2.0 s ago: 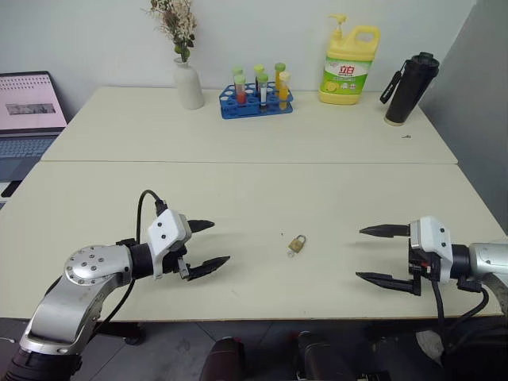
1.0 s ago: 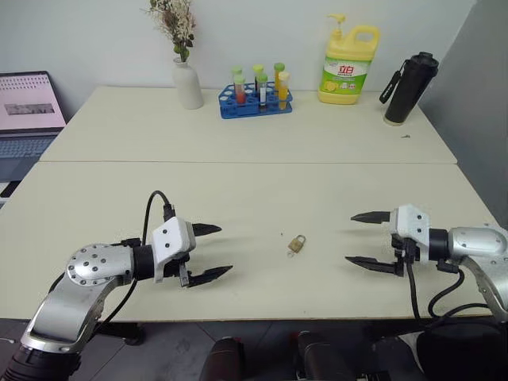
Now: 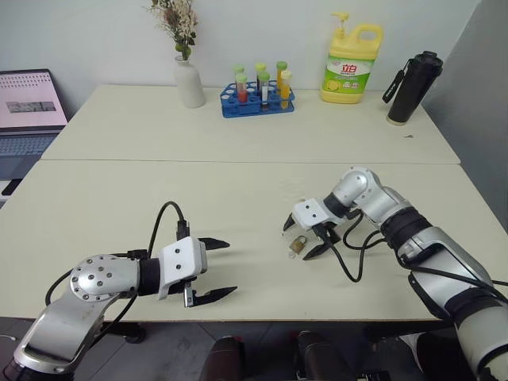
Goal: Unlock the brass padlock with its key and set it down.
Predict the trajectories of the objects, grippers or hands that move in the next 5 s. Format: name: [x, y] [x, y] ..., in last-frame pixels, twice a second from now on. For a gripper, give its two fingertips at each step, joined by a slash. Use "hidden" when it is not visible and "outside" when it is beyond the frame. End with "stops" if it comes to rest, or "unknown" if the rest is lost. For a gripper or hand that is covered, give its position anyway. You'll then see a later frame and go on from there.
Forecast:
brass padlock: [298, 244] [303, 240] [309, 236] [313, 229] [313, 229] [313, 229] [312, 225] [312, 213] [305, 200] [295, 189] [294, 189]
small silver key: [291, 253] [295, 246] [299, 238] [300, 229] [300, 228] [300, 228] [299, 223] [298, 212] [290, 199] [280, 189] [279, 189]
left gripper: [230, 244]/[237, 287] [231, 244]/[238, 286] [231, 243]/[238, 285] [234, 240]/[240, 281] [240, 237]/[245, 278] [244, 231]/[250, 273] [244, 225]/[251, 264] [244, 209]/[257, 244] [253, 191]/[268, 223] [268, 173]/[282, 202] [273, 179]/[283, 200]
right gripper: [283, 231]/[302, 260] [291, 230]/[304, 252] [299, 229]/[305, 244] [304, 225]/[305, 234] [308, 214]/[303, 243] [311, 214]/[305, 241] [308, 213]/[303, 236] [304, 205]/[303, 220] [296, 191]/[298, 205] [287, 180]/[288, 194] [286, 180]/[287, 194]

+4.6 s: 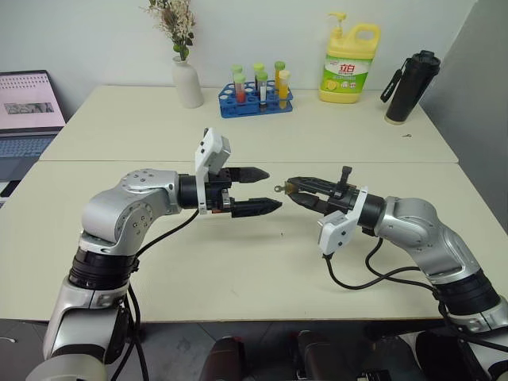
left gripper: [270, 175]/[283, 203] [274, 179]/[283, 199] [277, 183]/[283, 195] [279, 185]/[282, 192] [275, 181]/[279, 192] [279, 188]/[280, 190] [278, 187]/[279, 189] [280, 184]/[281, 187] [283, 180]/[283, 184] [279, 172]/[283, 188] [280, 171]/[285, 189]

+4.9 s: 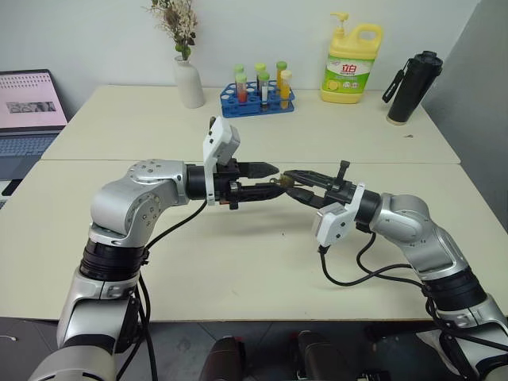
brass padlock: [291, 182] [292, 182] [293, 182] [293, 184] [292, 189] [291, 194] [291, 201] [290, 205] [289, 206] [289, 210] [282, 220]
small silver key: [275, 181] [275, 182] [276, 182] [276, 184] [276, 188] [275, 192] [274, 198] [274, 202] [273, 203] [273, 204] [269, 217]
left gripper: [279, 170]/[285, 189] [282, 173]/[287, 187] [284, 177]/[289, 186] [286, 179]/[290, 186] [285, 184]/[290, 191] [285, 188]/[289, 195] [283, 194]/[287, 202] [283, 198]/[287, 206] [283, 198]/[287, 207] [283, 199]/[287, 207] [276, 213]/[279, 219]
right gripper: [283, 172]/[284, 190] [289, 169]/[288, 194] [296, 167]/[291, 198] [313, 180]/[306, 210] [306, 185]/[302, 202] [298, 190]/[298, 193] [298, 195]/[298, 198] [297, 203]/[297, 206] [295, 206]/[295, 209] [298, 210]/[298, 213] [320, 222]/[318, 252]

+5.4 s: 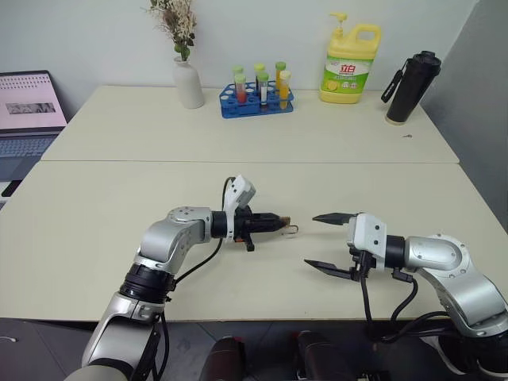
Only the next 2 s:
left gripper: [283, 218]/[286, 224] [290, 220]/[294, 225] [259, 220]/[267, 236] [228, 219]/[240, 247] [217, 217]/[231, 250]
right gripper: [311, 219]/[303, 260] [316, 217]/[306, 254] [318, 217]/[310, 254] [321, 217]/[314, 255] [322, 217]/[316, 254]

